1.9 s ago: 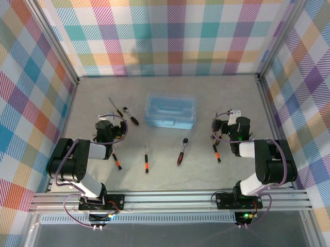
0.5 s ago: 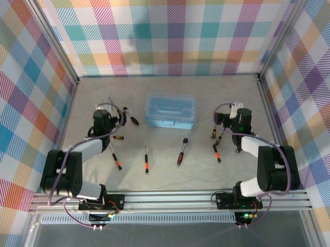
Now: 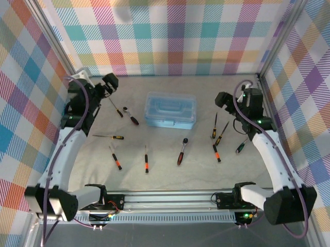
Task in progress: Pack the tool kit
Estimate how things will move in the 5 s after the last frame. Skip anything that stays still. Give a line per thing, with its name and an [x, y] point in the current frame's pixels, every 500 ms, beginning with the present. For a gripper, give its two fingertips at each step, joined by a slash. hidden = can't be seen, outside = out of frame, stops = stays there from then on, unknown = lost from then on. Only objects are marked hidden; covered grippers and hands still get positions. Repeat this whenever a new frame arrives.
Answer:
blue toolbox with clear lid: [171, 111] [171, 111] [171, 111] [173, 109] [173, 105] [173, 101] [171, 100] [165, 109] stops
robot's left gripper: [97, 86]/[113, 76] [130, 90]/[142, 85] [145, 96]/[157, 94] [149, 97]/[160, 95] [157, 111]/[168, 110] [153, 97]/[170, 97] [156, 94]/[171, 96] [151, 108]/[165, 106] [151, 98]/[168, 96] [151, 101]/[167, 102] [155, 104]/[165, 105]
robot's right gripper: [219, 97]/[235, 105] [194, 125]/[206, 128] [189, 133]/[201, 135] [193, 121]/[205, 122] [191, 102]/[203, 105] [190, 105]/[203, 109] [190, 114]/[203, 119] [190, 114]/[202, 120] [191, 110]/[201, 117] [188, 110]/[196, 117] [184, 108]/[190, 117]

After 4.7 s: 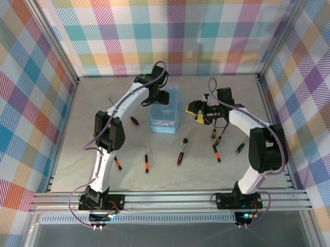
blue toolbox with clear lid: [165, 109] [166, 110] [167, 111] [167, 110] [165, 109] [164, 106] [164, 110] [164, 115] [161, 116] [161, 116] [168, 114]
robot's left gripper: [154, 101]/[165, 102] [154, 105]/[165, 105] [155, 106]/[165, 106] [154, 106]/[165, 106] [152, 105]/[163, 105] [153, 102]/[157, 103] [157, 101]/[162, 102] [159, 106]/[171, 108] [156, 104]/[170, 108] [145, 101]/[163, 106] [146, 109]/[160, 111]
robot's right gripper: [187, 110]/[194, 118] [183, 107]/[187, 116] [181, 107]/[184, 115] [180, 106]/[182, 113] [180, 103]/[180, 111] [182, 92]/[181, 97] [191, 96]/[194, 102] [193, 107]/[199, 113] [192, 109]/[198, 115] [191, 113]/[198, 118] [191, 113]/[198, 119]

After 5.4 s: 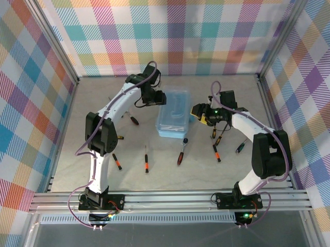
blue toolbox with clear lid: [174, 113] [176, 112] [173, 113] [173, 114] [172, 114] [172, 113] [174, 110] [176, 109] [179, 108] stops
robot's left gripper: [156, 104]/[164, 104] [161, 102]/[178, 101] [161, 105]/[178, 106] [157, 104]/[172, 107] [159, 106]/[171, 108] [159, 107]/[171, 107] [160, 107]/[171, 105] [162, 106]/[172, 103] [160, 106]/[175, 100] [150, 109]/[162, 101] [151, 105]/[160, 97]
robot's right gripper: [191, 113]/[198, 119] [195, 107]/[202, 111] [188, 115]/[195, 118] [191, 113]/[199, 116] [188, 114]/[196, 117] [184, 109]/[190, 115] [183, 105]/[189, 111] [183, 101]/[187, 108] [181, 99]/[185, 106] [174, 94]/[179, 100] [165, 97]/[171, 103]

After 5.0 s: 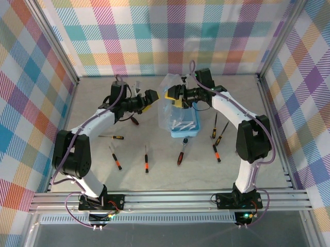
blue toolbox with clear lid: [179, 107] [173, 107] [172, 109] [173, 110] [176, 109] stops
robot's left gripper: [151, 105]/[159, 97] [148, 107]/[155, 98] [141, 108]/[153, 100] [141, 117]/[153, 110] [144, 111]/[156, 104] [140, 106]/[152, 99] [112, 118]/[126, 112] [103, 140]/[120, 133] [104, 144]/[120, 137] [103, 149]/[119, 141] [103, 149]/[119, 140]
robot's right gripper: [165, 97]/[171, 103] [154, 95]/[161, 101] [181, 90]/[190, 95] [197, 113]/[206, 116] [200, 116]/[206, 118] [199, 112]/[205, 114] [203, 104]/[214, 109] [194, 142]/[204, 144] [181, 150]/[189, 152] [179, 154]/[185, 155] [183, 155]/[186, 156]

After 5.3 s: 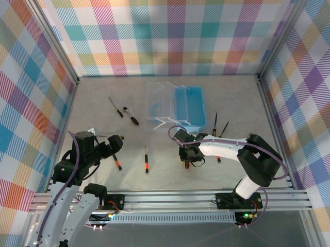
red-handled ratchet wrench: [186, 155] [187, 155] [188, 155] [189, 155] [192, 150] [194, 127] [194, 108] [191, 106] [192, 110] stops
robot's left gripper: [103, 149]/[119, 140] [103, 149]/[119, 140] [103, 149]/[119, 140] [103, 149]/[119, 140] [104, 149]/[120, 141] [108, 149]/[123, 140] [115, 151]/[128, 142] [114, 149]/[127, 140] [116, 146]/[129, 136] [112, 144]/[125, 135] [116, 151]/[128, 140]
robot's right gripper: [185, 157]/[189, 157] [182, 158]/[190, 158] [186, 158]/[188, 158] [189, 157]/[191, 157] [192, 152]/[194, 152] [196, 128]/[198, 128] [193, 110]/[195, 110] [190, 111]/[192, 111] [190, 108]/[194, 109] [198, 102]/[204, 103] [227, 138]/[238, 143]

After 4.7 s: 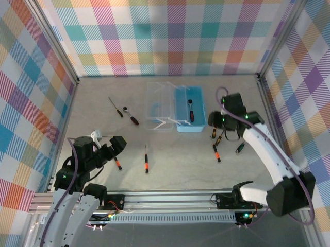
green-handled ratchet wrench: [244, 143] [244, 143] [244, 143] [240, 140] [226, 129] [212, 118] [204, 111] [199, 109] [196, 110] [197, 111] [197, 112]
robot's left gripper: [113, 150]/[125, 140] [120, 148]/[132, 138] [125, 147]/[135, 138] [127, 147]/[138, 137] [118, 148]/[131, 138] [102, 153]/[114, 139] [100, 158]/[110, 143] [101, 158]/[112, 143] [103, 158]/[114, 143] [106, 151]/[118, 139] [110, 141]/[124, 130]
robot's right gripper: [211, 120]/[219, 122] [237, 138]/[247, 144] [239, 139]/[245, 145] [241, 139]/[242, 140] [231, 133]/[232, 133] [212, 116]/[213, 116] [202, 108]/[203, 108] [196, 103]/[197, 103] [194, 109]/[195, 109] [191, 107]/[196, 108] [199, 98]/[206, 100]

